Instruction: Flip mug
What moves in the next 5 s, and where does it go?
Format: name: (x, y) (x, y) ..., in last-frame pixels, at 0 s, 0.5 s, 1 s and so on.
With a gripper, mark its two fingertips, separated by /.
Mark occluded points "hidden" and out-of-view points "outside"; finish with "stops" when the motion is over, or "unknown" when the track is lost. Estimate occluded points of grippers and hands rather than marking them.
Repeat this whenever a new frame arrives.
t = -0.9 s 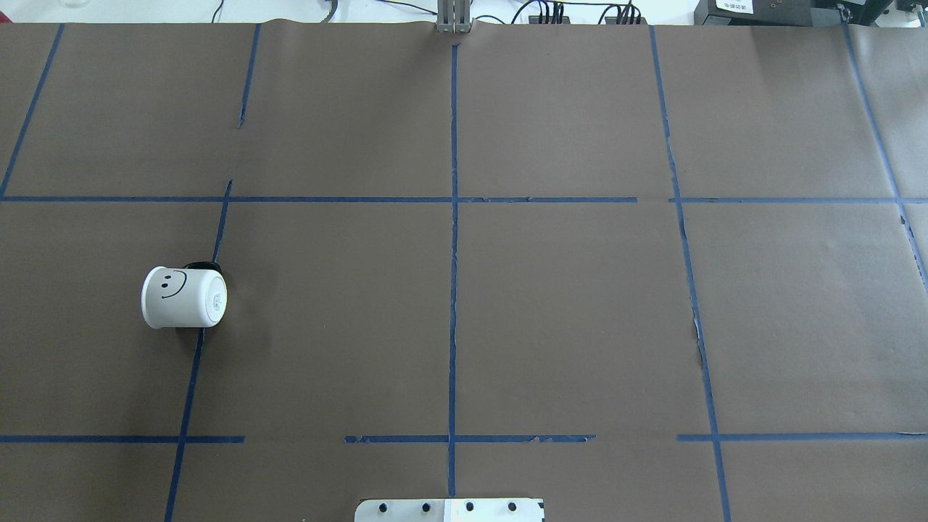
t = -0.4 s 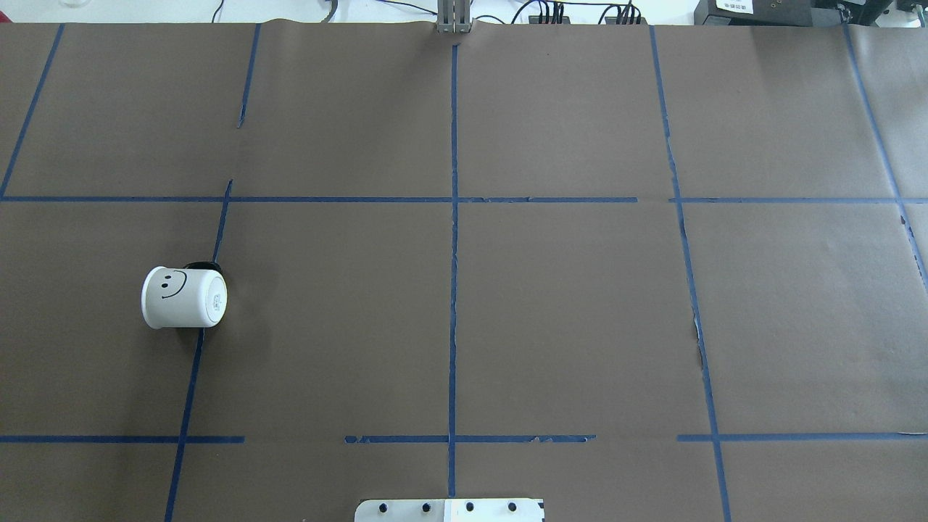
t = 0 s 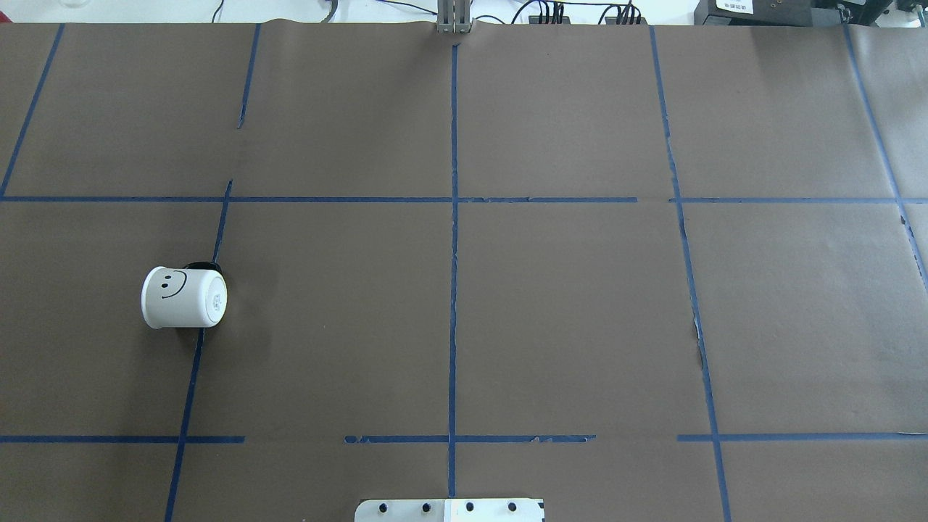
black robot gripper: outside outside outside outside outside (64, 212)/(52, 242) (87, 229)/(85, 258) (114, 248)/(123, 276) (131, 259)/(143, 286) (140, 263)/(149, 288) (146, 265)/(154, 290)

